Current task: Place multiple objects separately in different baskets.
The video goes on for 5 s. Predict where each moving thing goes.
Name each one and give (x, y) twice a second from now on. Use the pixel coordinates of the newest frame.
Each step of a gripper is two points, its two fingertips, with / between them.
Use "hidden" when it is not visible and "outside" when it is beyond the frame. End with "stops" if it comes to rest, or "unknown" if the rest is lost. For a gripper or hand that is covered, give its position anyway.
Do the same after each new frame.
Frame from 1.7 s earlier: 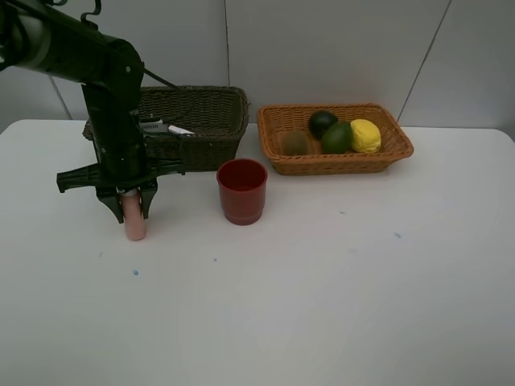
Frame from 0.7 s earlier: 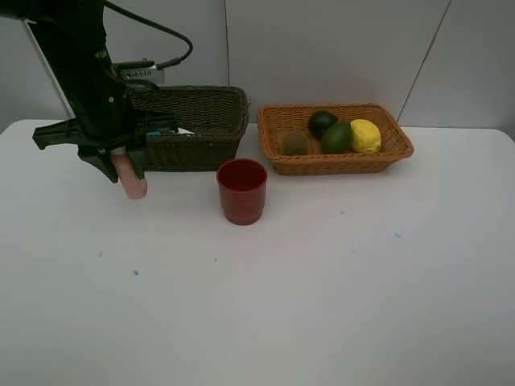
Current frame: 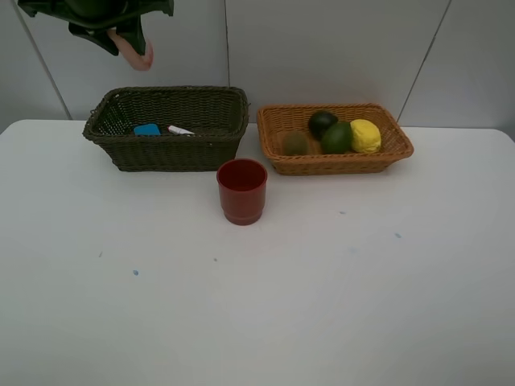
pink bottle: (131, 49) (148, 93) (153, 113) (156, 126) (164, 134) hidden hidden hidden hidden hidden hidden
black gripper: (116, 55)/(143, 55) (135, 99)/(156, 100) (142, 117)/(161, 118) (146, 127)/(165, 128) (133, 131)/(174, 131) (127, 110)/(175, 111) (153, 104)/(199, 112) (184, 101)/(226, 118) (211, 118)/(246, 143) (217, 158)/(248, 180) (215, 175)/(245, 190)

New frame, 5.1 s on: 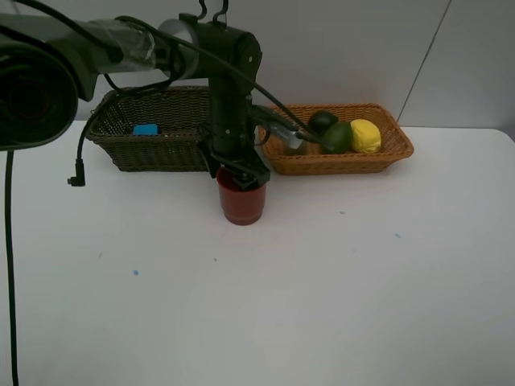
red cup: (242, 191) (241, 191) (242, 169) (243, 148) (235, 103) (209, 75) (190, 62) (188, 101) (186, 119) stops
black gripper: (214, 177)/(244, 191) (220, 181)/(234, 190) (221, 159)/(233, 167) (222, 137)/(232, 144) (211, 94)/(222, 101) (184, 68)/(196, 73) (163, 57)/(175, 61) (162, 94)/(174, 99) (159, 111)/(176, 115) (151, 113)/(185, 115) (150, 113)/(188, 113)

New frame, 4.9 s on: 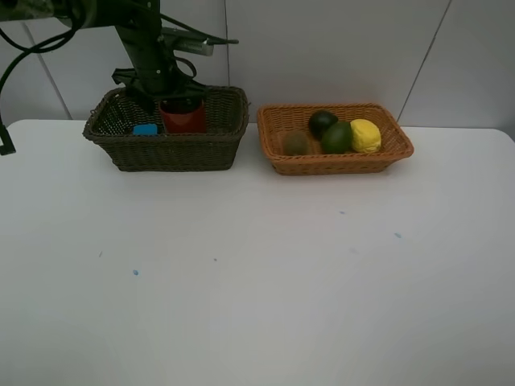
red cup: (183, 118) (190, 117) (196, 116) (200, 115) stops

